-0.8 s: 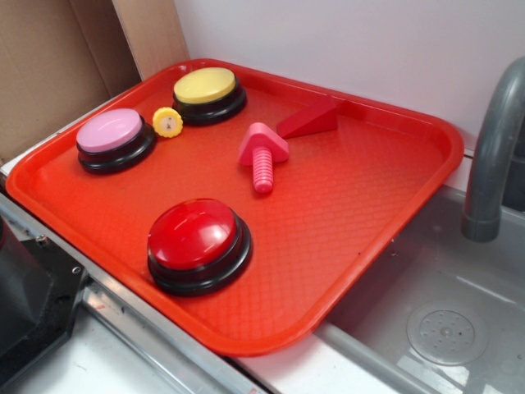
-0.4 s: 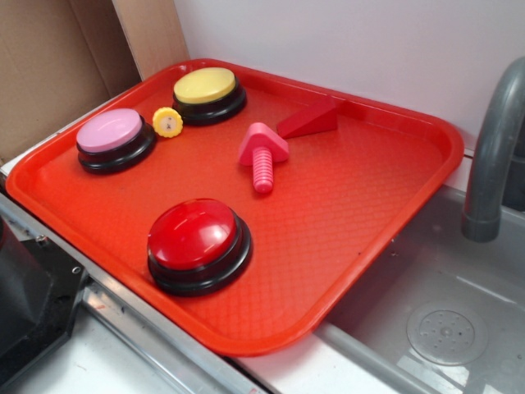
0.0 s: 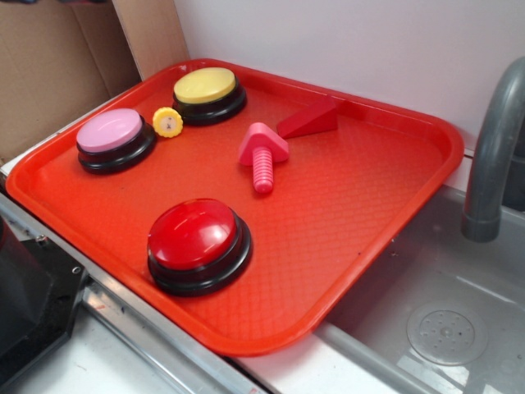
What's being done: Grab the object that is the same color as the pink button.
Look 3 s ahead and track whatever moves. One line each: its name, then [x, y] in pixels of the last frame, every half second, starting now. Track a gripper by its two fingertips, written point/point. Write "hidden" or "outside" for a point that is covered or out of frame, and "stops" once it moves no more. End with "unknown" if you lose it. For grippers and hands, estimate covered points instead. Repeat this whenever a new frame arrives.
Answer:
pink toy screw: [263, 154] [263, 154] [259, 151] [248, 142] [236, 133] [215, 109] [151, 25]
robot's right gripper: [45, 2]/outside [170, 83]/[241, 73] [219, 148]/[283, 138] [238, 174]/[297, 164] [238, 168]/[272, 163] [214, 130]/[246, 129] [137, 37]/[164, 36]

